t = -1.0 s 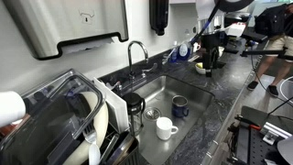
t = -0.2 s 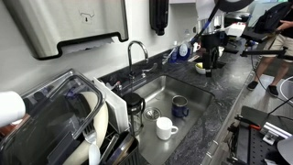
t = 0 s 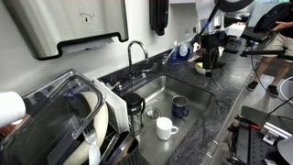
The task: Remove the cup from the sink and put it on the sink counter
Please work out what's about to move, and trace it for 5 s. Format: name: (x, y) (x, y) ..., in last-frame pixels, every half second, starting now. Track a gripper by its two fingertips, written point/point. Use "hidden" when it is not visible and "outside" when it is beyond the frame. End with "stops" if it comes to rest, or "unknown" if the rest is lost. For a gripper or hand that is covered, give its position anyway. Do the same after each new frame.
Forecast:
dark blue mug: (180, 107) (180, 107) (180, 107) (180, 107) (180, 107) (180, 107) (180, 107) (180, 105) (181, 100) (181, 96) (188, 84)
robot gripper: (208, 76)/(212, 68) (203, 78)/(211, 70) (192, 85)/(203, 79) (186, 93)/(199, 89) (184, 100)/(198, 96) (182, 104)/(195, 101) (182, 107)/(194, 104) (182, 106)/(192, 104) (183, 101)/(190, 100) (184, 96)/(188, 95) (191, 84)/(194, 84)

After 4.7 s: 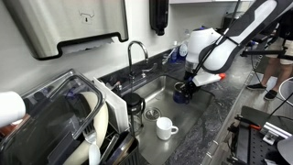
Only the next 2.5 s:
dark blue mug: (181, 94) (193, 76) (203, 74) (212, 76) stops
robot gripper: (185, 94)/(187, 93) (196, 75)/(199, 75) (205, 73)/(208, 74) (214, 75)/(216, 76) (208, 75)/(221, 76) (209, 72)/(222, 76)

